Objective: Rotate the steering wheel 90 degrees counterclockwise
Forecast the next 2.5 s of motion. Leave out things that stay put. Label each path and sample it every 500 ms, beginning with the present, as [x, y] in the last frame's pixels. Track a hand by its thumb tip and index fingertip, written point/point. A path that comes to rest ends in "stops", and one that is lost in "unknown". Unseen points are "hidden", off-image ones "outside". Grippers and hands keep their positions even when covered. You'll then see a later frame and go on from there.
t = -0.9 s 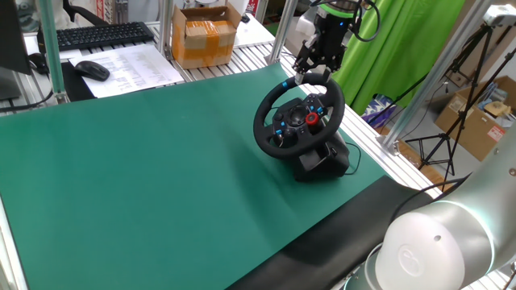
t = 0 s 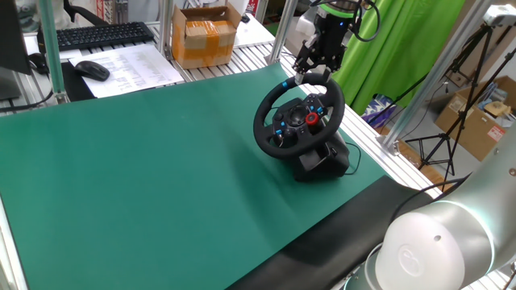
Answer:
human hand: outside outside outside [131, 3]/[137, 9] [125, 12]/[126, 17] [121, 19]/[118, 23]

